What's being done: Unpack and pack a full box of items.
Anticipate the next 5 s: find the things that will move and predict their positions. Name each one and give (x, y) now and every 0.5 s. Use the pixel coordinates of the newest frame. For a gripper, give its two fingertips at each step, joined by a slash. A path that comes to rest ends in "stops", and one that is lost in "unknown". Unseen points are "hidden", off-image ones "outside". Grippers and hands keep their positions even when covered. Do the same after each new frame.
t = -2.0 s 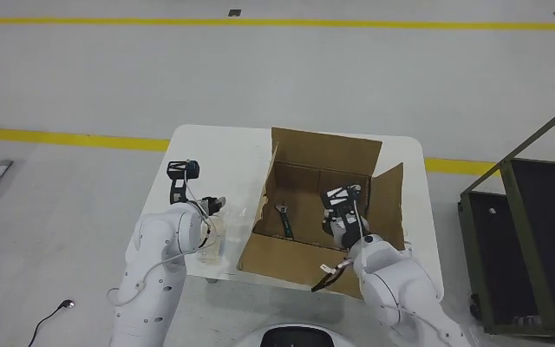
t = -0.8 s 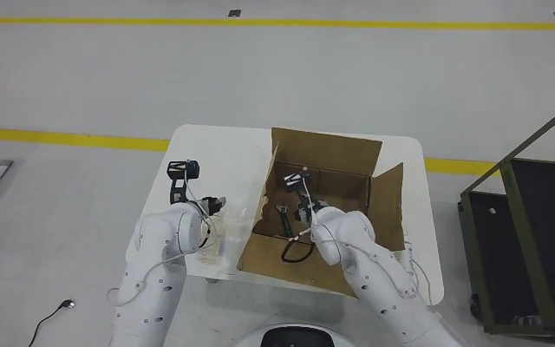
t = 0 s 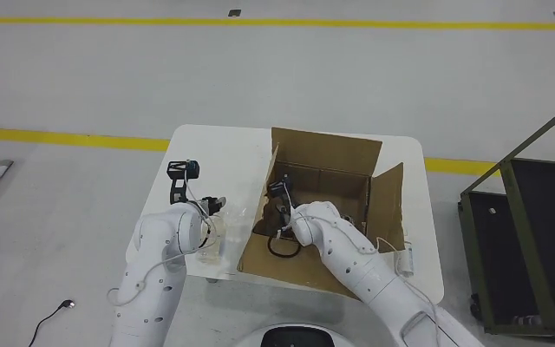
green-handled adjustable wrench: (285, 222) hidden hidden hidden hidden (292, 217) (310, 212) (338, 217) (333, 217) stops
robot's right gripper: (282, 217)/(294, 212) (275, 221)/(294, 213) (276, 223)/(293, 215) (283, 220)/(286, 219) (286, 217)/(288, 216) (287, 213)/(290, 212) (307, 210)/(310, 209) (336, 206)/(337, 206) (335, 208)/(338, 207) (328, 203)/(334, 202) (310, 199)/(346, 195)

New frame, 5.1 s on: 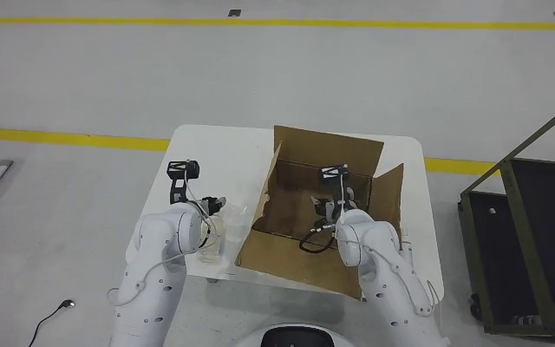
open cardboard box: (319, 210) (319, 210) (319, 210) (319, 210) (319, 210) (315, 209) (307, 206) stops
robot's right gripper: (307, 200)/(350, 195) (302, 202)/(349, 199) (293, 200)/(338, 207) (298, 207)/(341, 216) (303, 211)/(339, 220) (303, 214)/(335, 222) (314, 216)/(314, 216) (314, 212)/(314, 212) (313, 205)/(324, 209) (309, 206)/(327, 212) (315, 210)/(321, 212)

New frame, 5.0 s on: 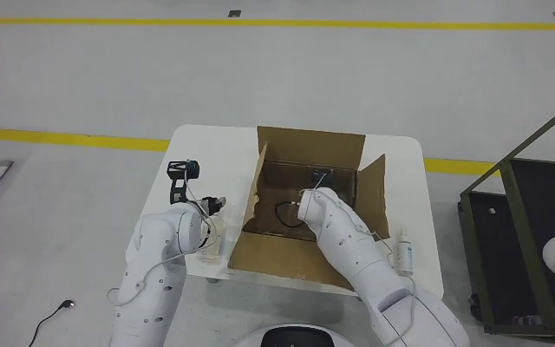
robot's right gripper: (316, 210)/(320, 211) (311, 209)/(313, 210) (306, 213)/(307, 213) (306, 208)/(308, 208) (309, 207)/(310, 207) (295, 210)/(330, 205) (294, 213)/(338, 200) (298, 209)/(341, 191) (302, 219)/(334, 200) (306, 220)/(329, 205) (309, 221)/(325, 211)

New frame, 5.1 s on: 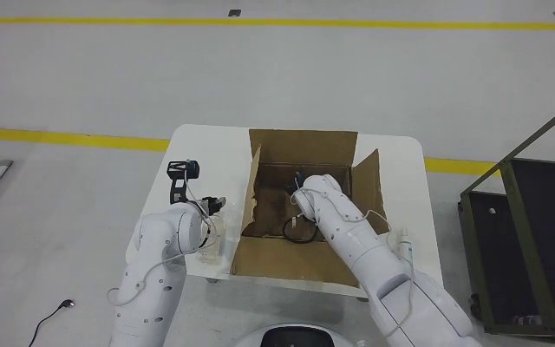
robot's right gripper: (309, 221)/(325, 211) (310, 221)/(322, 215) (314, 220)/(316, 219) (309, 213)/(311, 212) (309, 215)/(309, 215) (309, 216)/(324, 208) (310, 219)/(324, 211) (313, 219)/(321, 215) (310, 215)/(311, 214) (302, 225)/(304, 223) (297, 225)/(314, 212)

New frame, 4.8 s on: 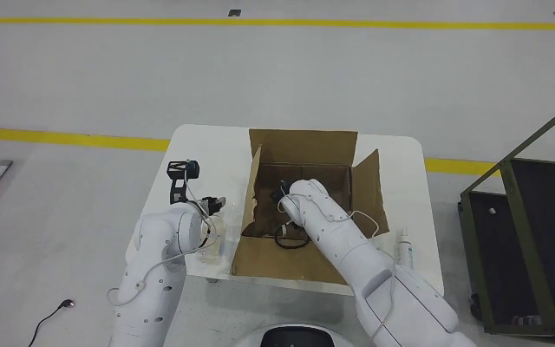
green-handled adjustable wrench: (304, 219) (304, 219) (304, 219) hidden hidden hidden hidden (313, 208) (318, 206) (321, 195) (338, 197)
robot's right gripper: (298, 228)/(313, 217) (295, 222)/(309, 212) (297, 225)/(309, 216) (298, 225)/(306, 220) (298, 221)/(303, 218) (292, 211)/(296, 208) (292, 205)/(296, 202) (313, 213)/(318, 210) (314, 213)/(319, 210) (317, 202)/(323, 199) (344, 206)/(350, 203)

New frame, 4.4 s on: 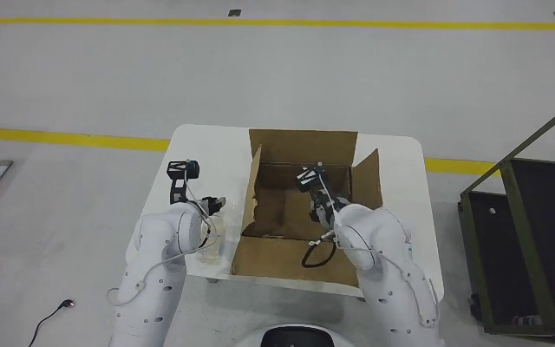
green-handled adjustable wrench: (318, 195) (334, 196) (350, 198) (370, 200) (404, 208) (407, 233) (400, 255) (391, 265) (385, 267) stops
robot's right gripper: (313, 203)/(319, 200) (341, 205)/(348, 202) (343, 206)/(350, 203) (361, 207)/(368, 205) (397, 213)/(404, 212) (415, 245)/(422, 245) (393, 263)/(399, 262) (388, 273)/(394, 273) (378, 272)/(396, 271) (385, 252)/(417, 251) (431, 199)/(431, 199)

